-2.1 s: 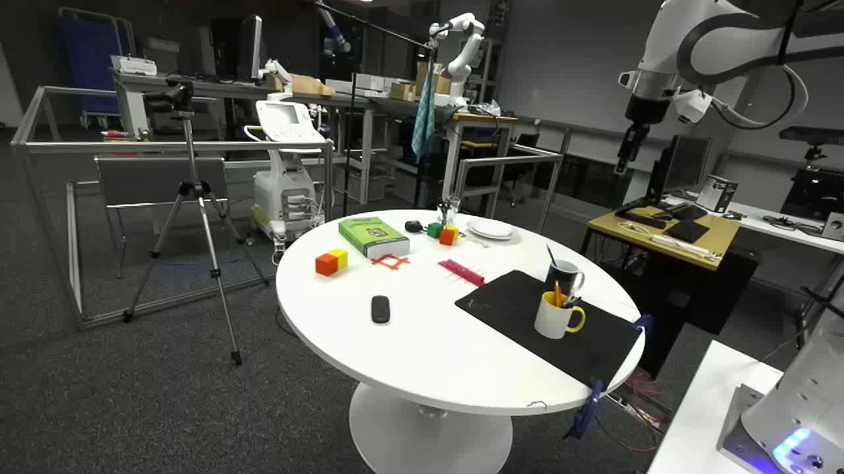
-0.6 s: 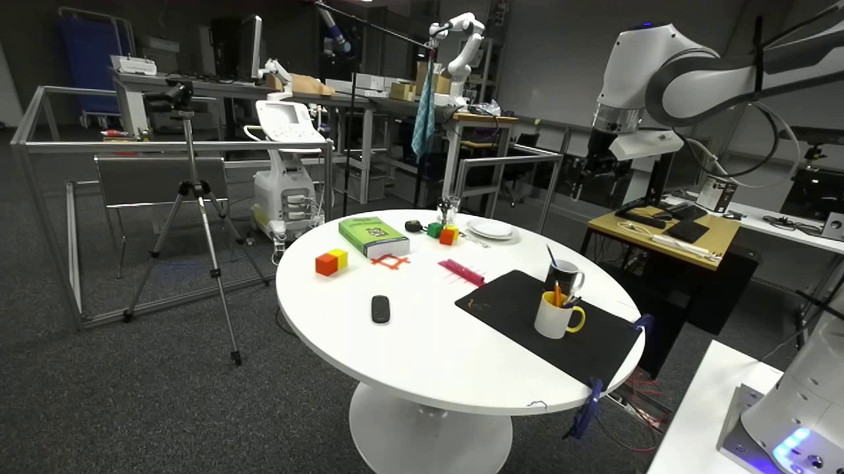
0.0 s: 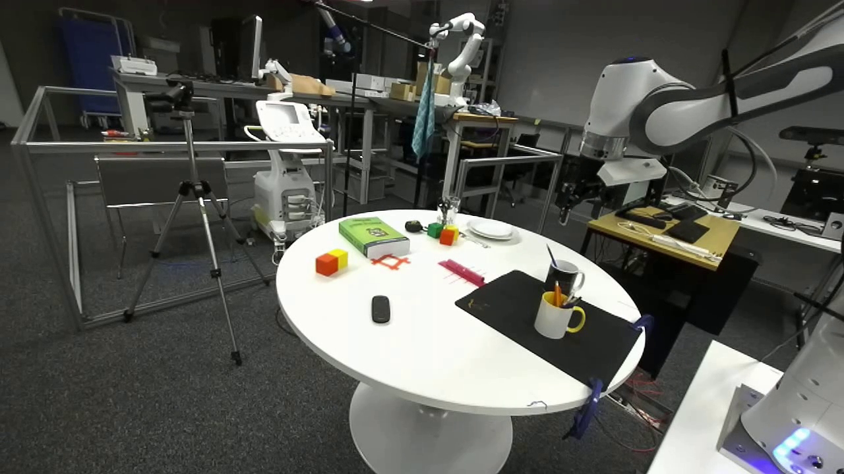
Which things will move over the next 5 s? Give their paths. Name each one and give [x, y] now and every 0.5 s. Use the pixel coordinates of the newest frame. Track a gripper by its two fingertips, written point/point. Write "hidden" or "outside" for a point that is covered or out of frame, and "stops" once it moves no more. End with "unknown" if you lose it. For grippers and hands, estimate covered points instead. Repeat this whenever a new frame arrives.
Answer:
gripper: [592, 217]/[563, 223] [594, 218]/[563, 223] [587, 239]/[553, 242] [574, 252]/[541, 252] [571, 257]/[539, 258] [572, 264]/[539, 265] [574, 275]/[542, 276] [575, 277]/[542, 279] stops

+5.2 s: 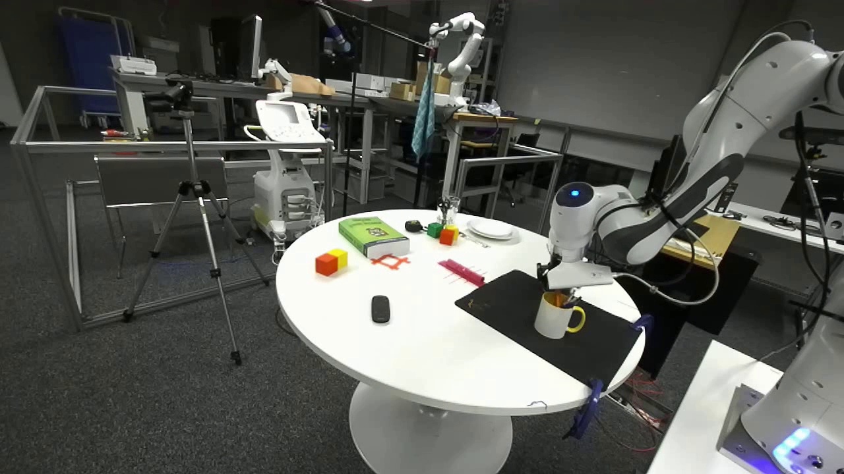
orange pen: [557, 304] [557, 304] [557, 304] [555, 297] [558, 277] [568, 261] [581, 246] [592, 233] stops
gripper: [575, 285]/[547, 287] [563, 288]/[555, 289] [560, 288]/[555, 289] [557, 279]/[552, 280] [560, 256]/[555, 256] [577, 231]/[572, 231] [599, 205]/[593, 205] [603, 202]/[597, 202] [603, 202]/[597, 202] [603, 202]/[597, 202] [603, 209]/[597, 209]

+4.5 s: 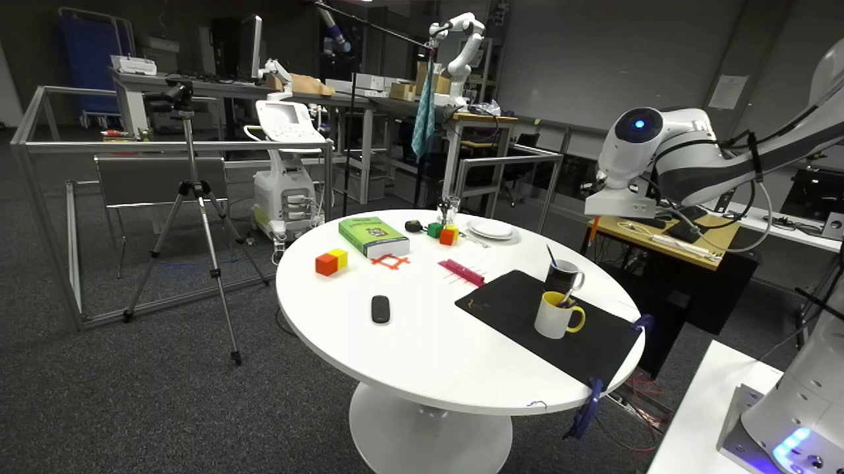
orange pen: [592, 233] [589, 237] [587, 240] [583, 244] [566, 249] [562, 257] [561, 265] [563, 274] stops
gripper: [603, 202]/[597, 202] [603, 209]/[597, 208] [600, 212]/[595, 212] [584, 218]/[579, 218] [569, 225]/[564, 225] [561, 232]/[556, 233] [558, 242]/[553, 243] [563, 242]/[546, 245] [563, 226]/[535, 229] [557, 223]/[528, 224] [563, 248]/[536, 253]

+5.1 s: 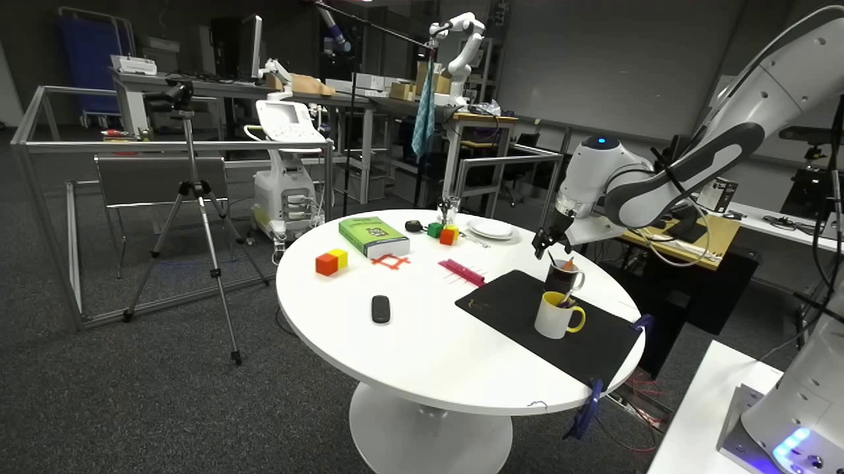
gripper: [564, 252]/[538, 257] [576, 253]/[547, 257] [578, 253]/[548, 254] [578, 255]/[547, 256] [578, 258]/[547, 259] [578, 278]/[544, 274] [580, 292]/[546, 285] [585, 292]/[551, 283] [596, 291]/[562, 285] stops

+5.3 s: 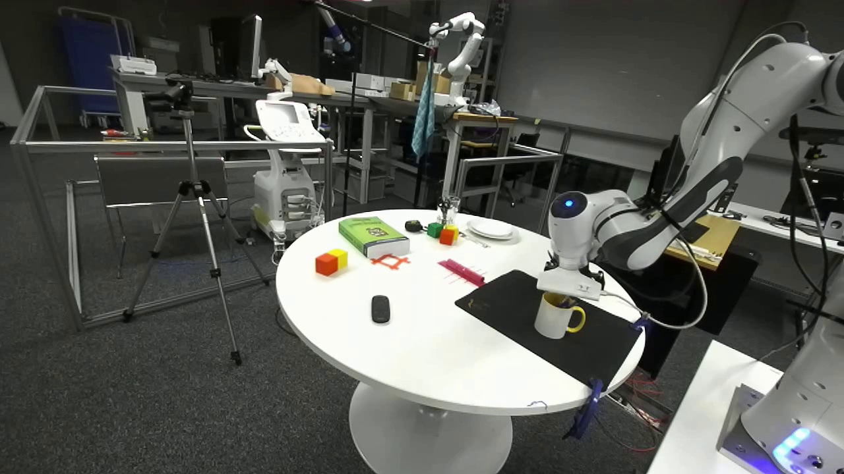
black pen: [562, 311] [561, 311] [560, 305] [560, 291] [559, 278] [567, 252] [583, 243] [585, 247] [577, 252] [568, 259] [562, 269]
gripper: [589, 294]/[556, 287] [581, 295]/[558, 290] [570, 292]/[566, 291] [566, 283]/[563, 282] [564, 261]/[561, 260] [575, 232]/[572, 230] [596, 212]/[593, 211] [599, 217]/[596, 216] [585, 224]/[581, 224] [569, 227]/[566, 227] [560, 240]/[557, 240]

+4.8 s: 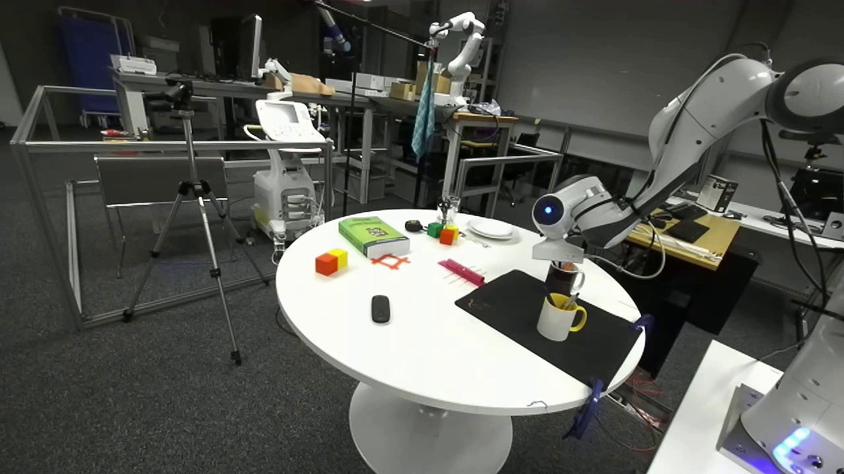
gripper: [563, 235]/[560, 235] [563, 246]/[550, 246] [570, 244]/[542, 243] [578, 228]/[548, 224] [574, 240]/[543, 236] [576, 256]/[544, 254] [566, 265]/[536, 266] [564, 273]/[539, 282] [562, 274]/[541, 286] [553, 282]/[538, 295] [539, 284]/[534, 292]

